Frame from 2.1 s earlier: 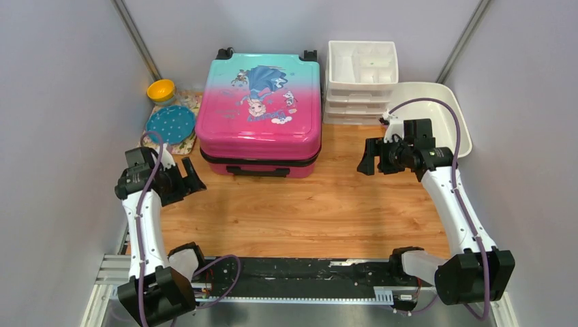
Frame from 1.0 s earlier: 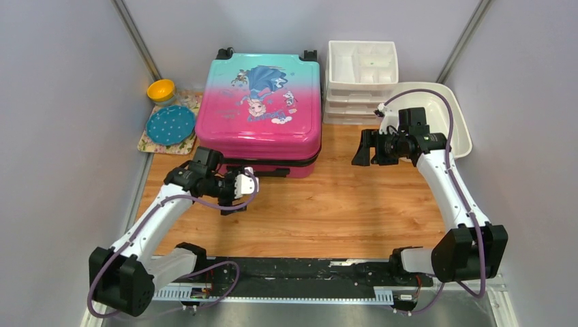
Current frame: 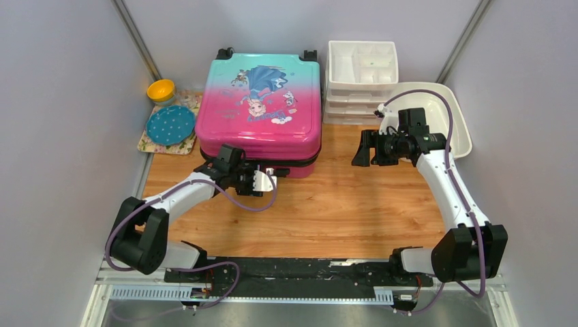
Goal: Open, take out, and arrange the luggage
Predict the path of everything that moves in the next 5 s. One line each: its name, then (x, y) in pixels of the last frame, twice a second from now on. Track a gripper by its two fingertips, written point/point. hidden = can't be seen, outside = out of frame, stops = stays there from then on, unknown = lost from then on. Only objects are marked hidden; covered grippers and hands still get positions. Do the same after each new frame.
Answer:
pink and teal suitcase: (259, 115) (258, 119) (254, 131) (249, 150) (247, 154) (247, 154) (246, 154) (240, 157) (237, 160) (240, 161) (243, 159)
robot's left gripper: (259, 174)/(258, 189) (255, 186)/(254, 189) (248, 200)/(247, 202) (235, 222)/(229, 234) (238, 209)/(230, 233) (225, 120)/(231, 124) (171, 87)/(180, 85) (188, 100)/(196, 99) (204, 93)/(210, 95) (221, 88)/(234, 94) (211, 98)/(227, 102)
robot's right gripper: (352, 163)/(370, 162) (352, 166)/(370, 165) (352, 167)/(370, 166) (351, 166)/(368, 165) (348, 167)/(365, 167) (346, 161)/(359, 159) (320, 169)/(325, 165) (289, 201)/(290, 196) (285, 210)/(286, 205) (291, 221)/(292, 215) (282, 199)/(285, 190)

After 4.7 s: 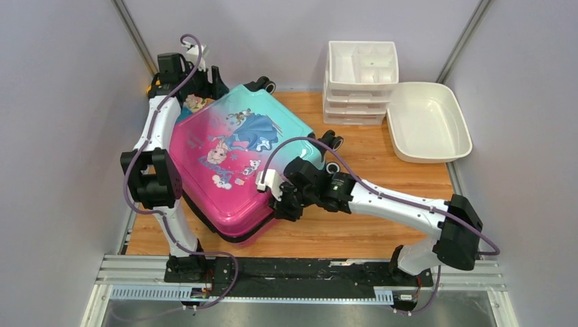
pink and teal suitcase: (241, 162) (244, 157) (244, 157) (244, 157) (244, 157) (244, 157) (244, 157) (244, 157) (245, 155) stops
robot's left gripper: (214, 86)/(230, 89) (213, 109)/(229, 115) (223, 128)/(237, 135) (224, 132)/(238, 138) (224, 132)/(238, 139) (225, 132)/(239, 139) (225, 132)/(239, 139) (224, 132)/(236, 138) (224, 128)/(235, 134) (227, 125)/(237, 131) (229, 119)/(239, 125)
robot's right gripper: (276, 216)/(277, 210) (317, 177)/(324, 168) (319, 197)/(323, 193) (310, 194)/(314, 188) (304, 191)/(308, 185) (302, 188)/(306, 183) (305, 185)/(305, 185) (312, 179)/(312, 179) (323, 165)/(323, 165) (324, 146)/(324, 146) (316, 134)/(316, 134)

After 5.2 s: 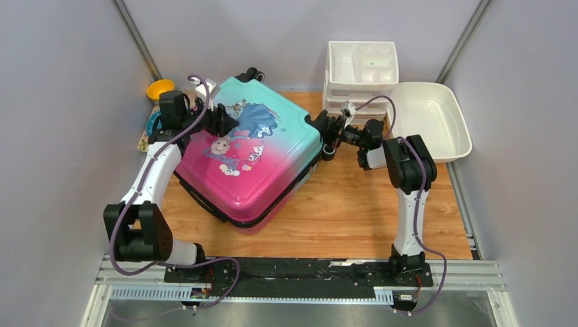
pink and teal suitcase: (247, 152) (247, 152) (246, 152) (245, 153) (245, 157) (252, 157) (249, 149) (245, 149) (240, 149) stops
robot's left gripper: (230, 118)/(239, 124) (231, 115)/(241, 122) (217, 120)/(231, 126) (191, 141)/(208, 141) (168, 157)/(184, 149) (187, 141)/(200, 135) (187, 115)/(200, 111) (197, 125)/(211, 123) (211, 129)/(225, 132) stops
robot's right gripper: (313, 133)/(313, 133) (308, 133)/(313, 127) (315, 126)/(323, 126) (315, 139)/(323, 143) (321, 167)/(323, 169) (325, 184)/(329, 187) (315, 193)/(321, 193) (300, 188)/(307, 184) (314, 175)/(323, 160) (296, 185)/(299, 166) (277, 201)/(281, 181)

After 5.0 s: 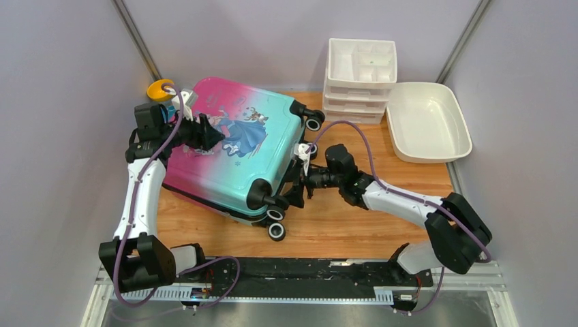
robot's left gripper: (211, 131)/(225, 136) (212, 131)/(226, 136) (212, 131)/(226, 136) (212, 131)/(225, 136) (212, 129)/(225, 135) (211, 129)/(225, 134) (206, 133)/(221, 137) (202, 149)/(217, 151) (190, 160)/(206, 158) (166, 168)/(183, 153) (175, 178)/(186, 160)
robot's right gripper: (277, 200)/(282, 181) (285, 210)/(290, 192) (277, 203)/(281, 190) (276, 198)/(277, 196) (294, 175)/(294, 175) (299, 163)/(300, 161) (320, 137)/(332, 120) (315, 129)/(324, 112) (311, 129)/(316, 116) (307, 124)/(311, 114) (311, 126)/(316, 116)

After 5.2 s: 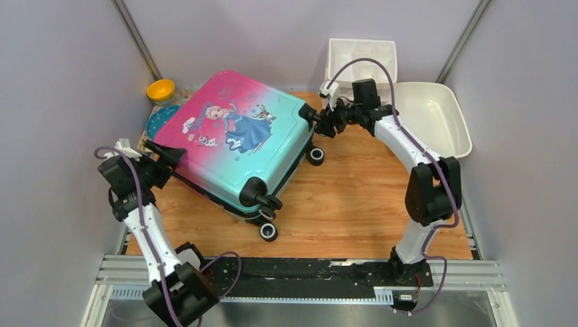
pink and teal suitcase: (238, 145) (246, 144) (249, 143) (249, 143) (249, 143) (249, 143) (249, 143) (249, 143) (249, 143) (250, 142) (253, 137)
robot's left gripper: (174, 167)/(185, 150) (178, 149)/(189, 134) (175, 138)/(186, 124) (161, 101)/(177, 94) (219, 123)/(234, 125) (223, 129)/(237, 132) (222, 129)/(237, 132) (223, 129)/(237, 132) (223, 126)/(235, 129) (221, 120)/(233, 123) (220, 117)/(232, 120)
robot's right gripper: (316, 131)/(322, 121) (323, 138)/(332, 132) (321, 149)/(340, 140) (336, 156)/(355, 141) (307, 195)/(316, 182) (300, 183)/(305, 175) (296, 181)/(301, 174) (300, 176)/(300, 176) (319, 164)/(319, 164) (328, 154)/(328, 154) (335, 135)/(335, 135)

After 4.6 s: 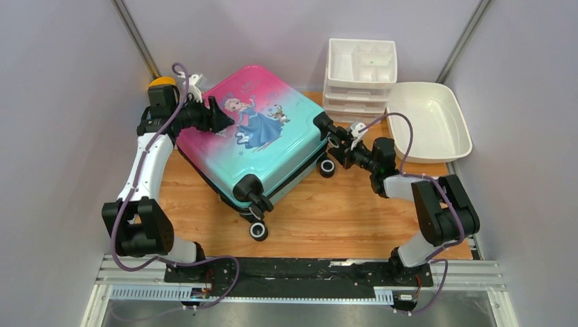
pink and teal suitcase: (250, 141) (254, 136) (255, 133) (256, 130) (256, 129) (256, 129) (254, 130) (244, 138) (238, 143) stops
robot's left gripper: (221, 119)/(233, 122) (220, 116)/(232, 119) (219, 112)/(231, 115) (219, 108)/(231, 112) (227, 106)/(241, 117) (299, 137)/(302, 157) (316, 145)/(312, 164) (299, 168)/(291, 185) (274, 205)/(263, 221) (273, 206)/(261, 223) (283, 191)/(274, 213)
robot's right gripper: (330, 149)/(330, 149) (337, 129)/(337, 129) (335, 123)/(335, 123) (330, 114)/(330, 114) (329, 114)/(329, 114) (329, 114)/(329, 114) (328, 114)/(328, 114) (324, 125)/(324, 125) (321, 136)/(321, 136) (312, 126)/(312, 125) (322, 119)/(326, 109)

